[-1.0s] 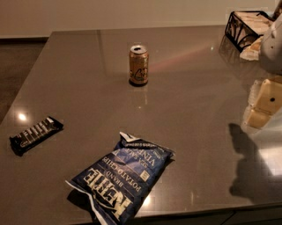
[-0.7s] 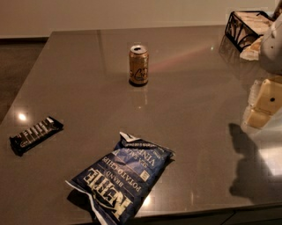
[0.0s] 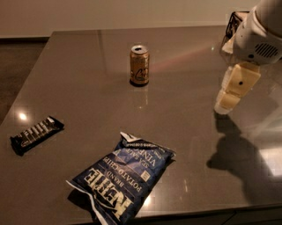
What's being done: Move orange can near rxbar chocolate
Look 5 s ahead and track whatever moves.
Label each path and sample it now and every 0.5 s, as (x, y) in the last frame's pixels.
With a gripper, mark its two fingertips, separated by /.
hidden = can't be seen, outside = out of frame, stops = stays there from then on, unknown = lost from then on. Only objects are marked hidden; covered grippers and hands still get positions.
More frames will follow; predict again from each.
orange can: (139, 65) (139, 65) (139, 65) (139, 65) (139, 65) (138, 65) (137, 64) (131, 63) (117, 62) (101, 71) (85, 81)
robot gripper: (221, 111)/(223, 49) (194, 97)/(205, 45) (167, 82)/(187, 41) (145, 70)/(171, 37) (136, 68)/(161, 37) (131, 67)/(153, 40) (130, 65)/(143, 47) (125, 63)/(132, 51) (111, 64)/(117, 51) (96, 74)/(100, 60) (81, 84)/(83, 69)

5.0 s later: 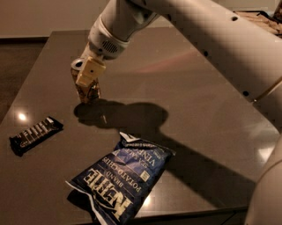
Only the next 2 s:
orange can: (85, 81) (83, 87) (79, 93) (77, 94) (77, 95)
robot gripper: (81, 84)/(83, 69) (78, 91)/(80, 75) (75, 96)/(77, 80) (75, 101)/(75, 76) (78, 109)/(74, 62)

